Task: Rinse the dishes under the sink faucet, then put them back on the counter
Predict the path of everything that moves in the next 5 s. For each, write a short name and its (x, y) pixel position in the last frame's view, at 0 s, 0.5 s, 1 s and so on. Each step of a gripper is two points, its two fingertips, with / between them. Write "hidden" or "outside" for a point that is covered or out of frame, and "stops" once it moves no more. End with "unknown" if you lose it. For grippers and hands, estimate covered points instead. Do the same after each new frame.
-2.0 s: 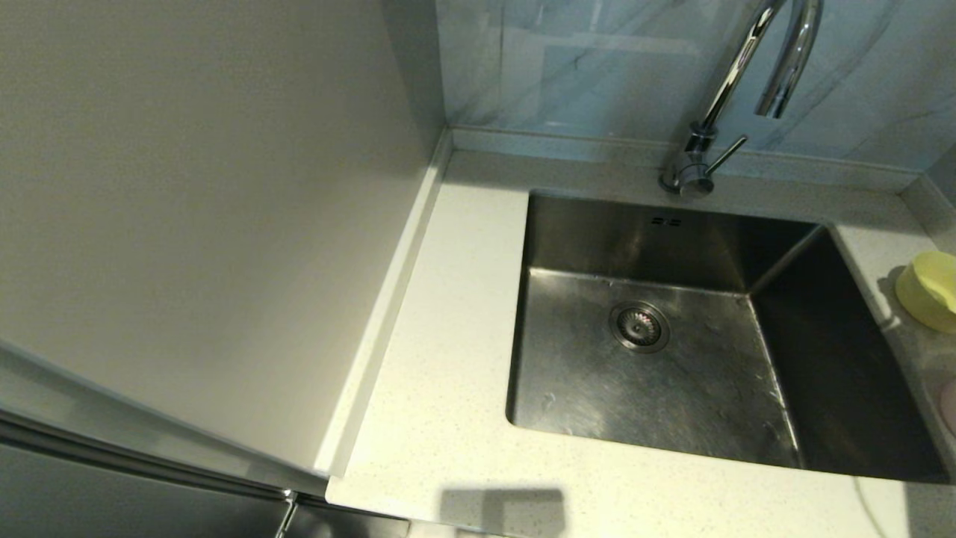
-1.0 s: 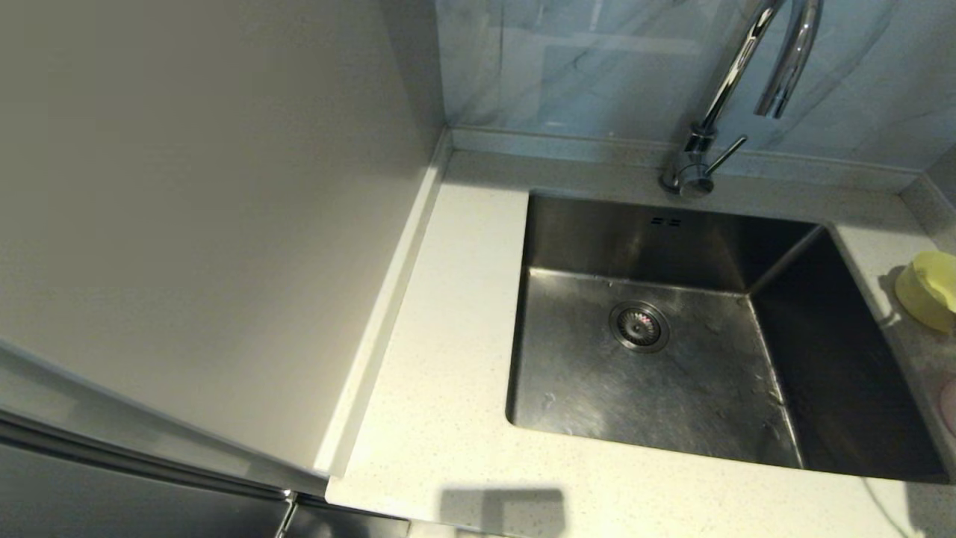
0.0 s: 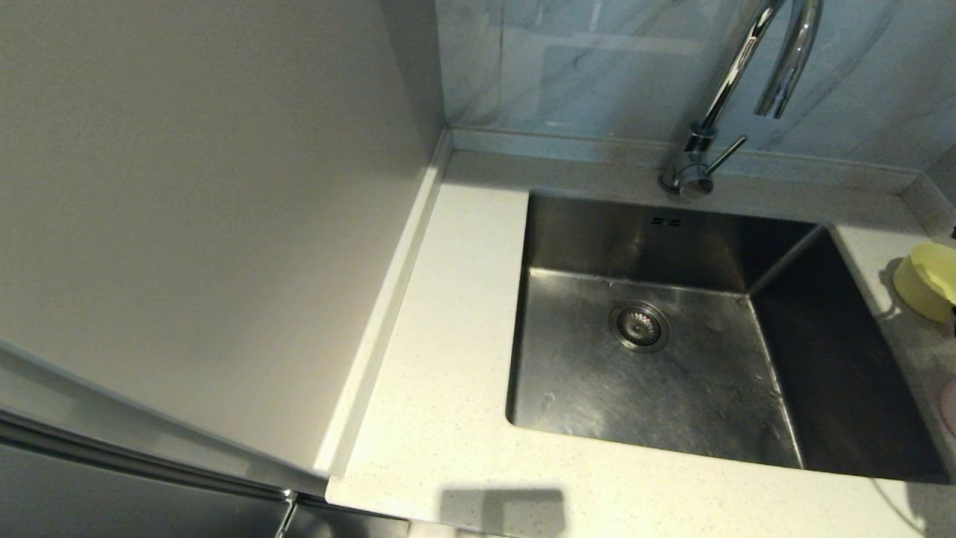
wooden chopsticks: hidden hidden hidden hidden hidden hidden hidden (894, 323) (831, 338) (772, 349) (751, 354)
robot's right gripper: outside outside outside outside outside outside outside (881, 311)/(885, 311) (801, 318)/(805, 318) (756, 329)/(759, 329) (740, 338)/(743, 337)

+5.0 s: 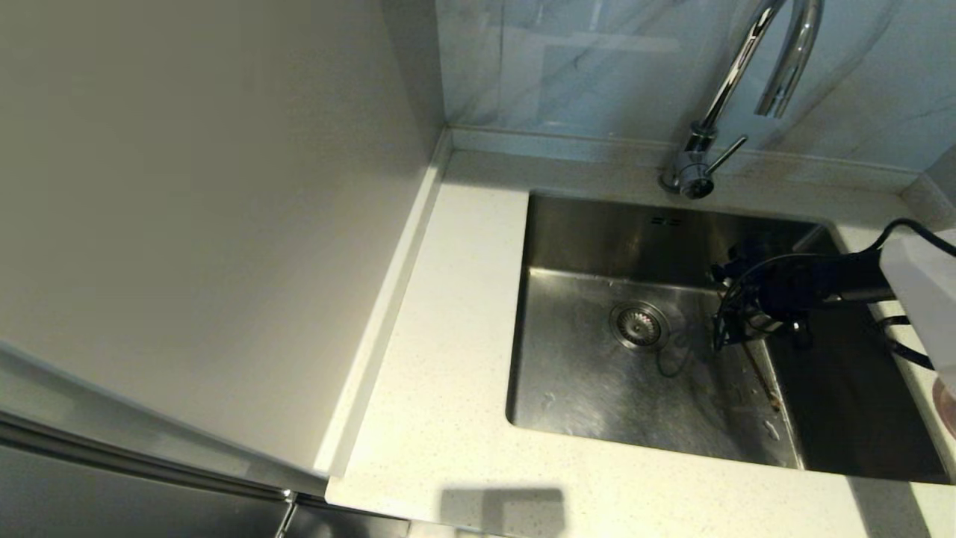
robot's right gripper: (740, 338)/(743, 337) (719, 341)/(755, 335) (736, 308)/(791, 299) (871, 294)/(914, 287) outside outside outside stops

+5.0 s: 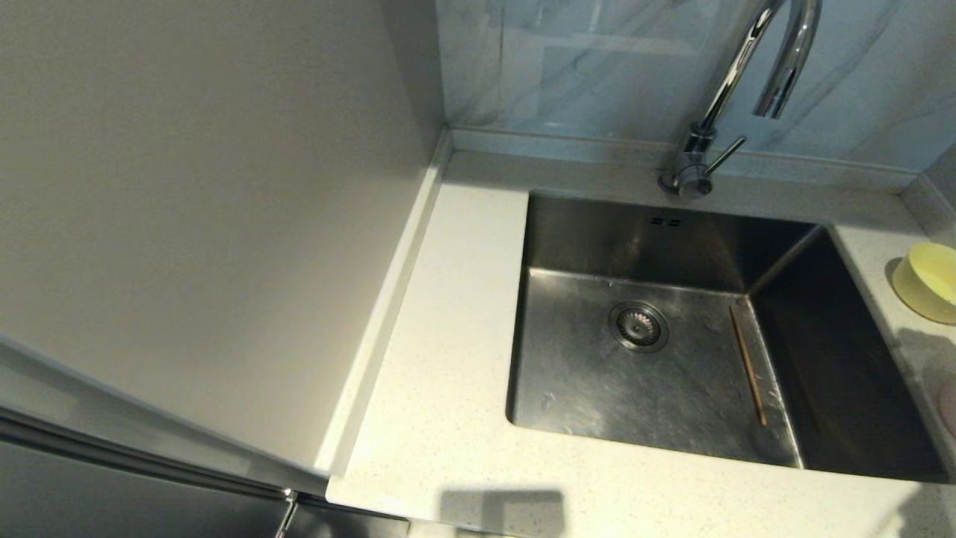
robot's right gripper: outside outside outside outside outside outside outside (935, 407)/outside (949, 417)/outside outside (934, 392)/(937, 391)

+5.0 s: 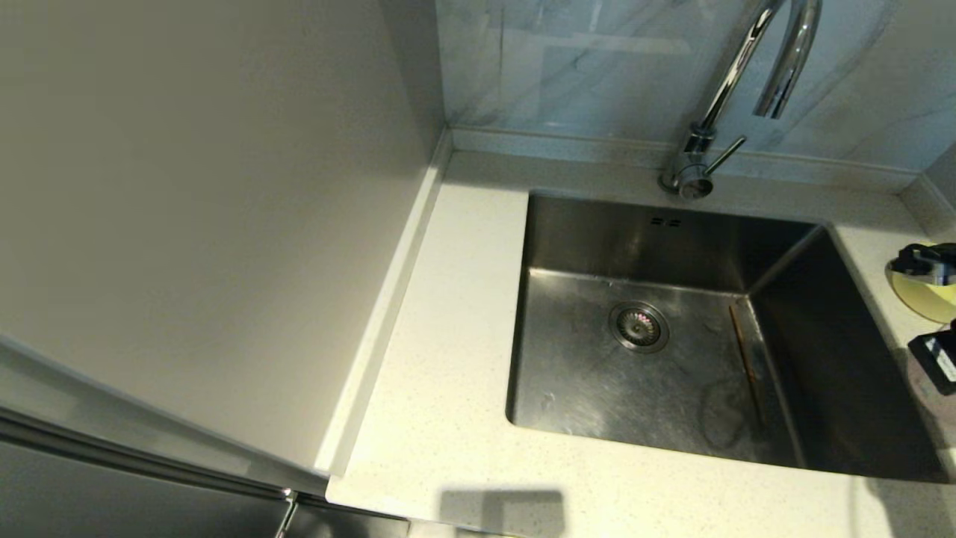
pink bowl: (946, 392) (858, 333) (759, 338) (721, 352) (708, 355) (700, 356) stops
robot's right gripper: (934, 392)/(937, 391) (798, 331)/(800, 331) (714, 344)/(716, 343) (683, 359)/(684, 359) (669, 369)/(679, 366) (669, 364)/(709, 352) (732, 306)/(804, 290) (895, 235)/outside (909, 256)/outside (903, 276)/outside (883, 279)/outside

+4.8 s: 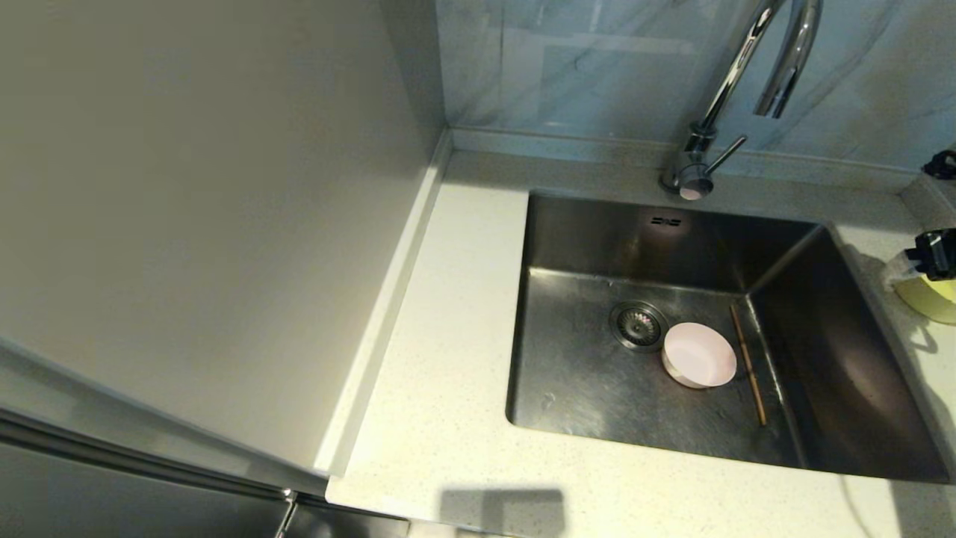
yellow bowl: (935, 284) (935, 284) (935, 284) (936, 284) (937, 284) (938, 284) (944, 285) (942, 286) (893, 275) (805, 302) (713, 305)
robot's right gripper: (888, 282)/outside (877, 276)/outside (874, 283)/outside (876, 289)/outside (877, 293)/outside (884, 291)/outside (919, 289)/(922, 289) (920, 287)/(922, 286) (853, 281)/(855, 280) (762, 313)/(764, 312) (680, 316)/(681, 315)

